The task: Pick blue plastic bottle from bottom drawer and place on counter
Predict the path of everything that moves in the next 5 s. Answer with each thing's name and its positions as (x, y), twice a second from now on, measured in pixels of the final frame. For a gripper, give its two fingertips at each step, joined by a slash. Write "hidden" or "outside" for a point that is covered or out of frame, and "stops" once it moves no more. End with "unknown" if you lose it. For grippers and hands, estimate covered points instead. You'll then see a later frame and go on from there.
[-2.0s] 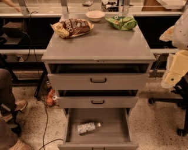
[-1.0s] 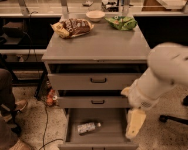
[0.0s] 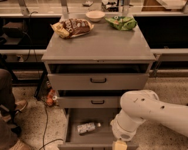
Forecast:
robot gripper: (111, 124)/(115, 149) (109, 127)/(112, 149) (104, 130)/(105, 149) (100, 131)/(98, 149) (98, 128)/(95, 149) (96, 124)/(92, 149) (94, 119)/(89, 147) (93, 119)/(89, 147) (93, 118)/(89, 145) (91, 116)/(88, 142) (88, 115)/(87, 140)

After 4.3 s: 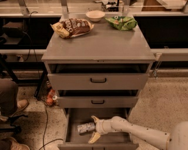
plastic bottle with blue and white label: (88, 128) (88, 128) (88, 128) (88, 128) (88, 128) (88, 128) (88, 127) (88, 127) (90, 125) (90, 125) (93, 124)
robot gripper: (92, 117)/(89, 142) (89, 116)/(87, 141) (87, 115)/(86, 139) (85, 115)/(85, 137) (85, 116)/(85, 137) (85, 117)/(85, 136) (84, 120)/(84, 134) (84, 122)/(84, 132) (86, 120)/(86, 130) (87, 119)/(87, 130) (89, 118)/(89, 129)

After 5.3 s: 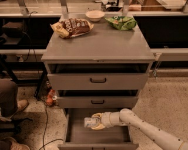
plastic bottle with blue and white label: (95, 122) (98, 121) (106, 116) (113, 110) (116, 106) (121, 98) (128, 86) (129, 83) (131, 73) (132, 68) (134, 63)
robot gripper: (92, 116)/(92, 128) (95, 114)/(95, 127) (103, 110)/(102, 123) (111, 103)/(109, 117) (113, 99)/(112, 113) (119, 90)/(117, 106) (126, 79)/(124, 94) (126, 76)/(124, 91) (128, 66)/(127, 81) (129, 61)/(128, 76) (130, 56)/(129, 71)

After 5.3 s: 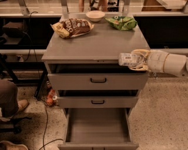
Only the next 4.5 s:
plastic bottle with blue and white label: (135, 60) (137, 46) (139, 33) (133, 31) (125, 33) (120, 36) (117, 37) (114, 37) (110, 40) (110, 40)
robot gripper: (131, 52)/(129, 68) (134, 38)/(132, 55) (136, 24)/(134, 42) (129, 22)/(128, 39) (120, 25)/(120, 40) (115, 28)/(116, 42) (111, 29)/(113, 43) (109, 26)/(111, 44) (109, 19)/(113, 47) (117, 16)/(119, 47)

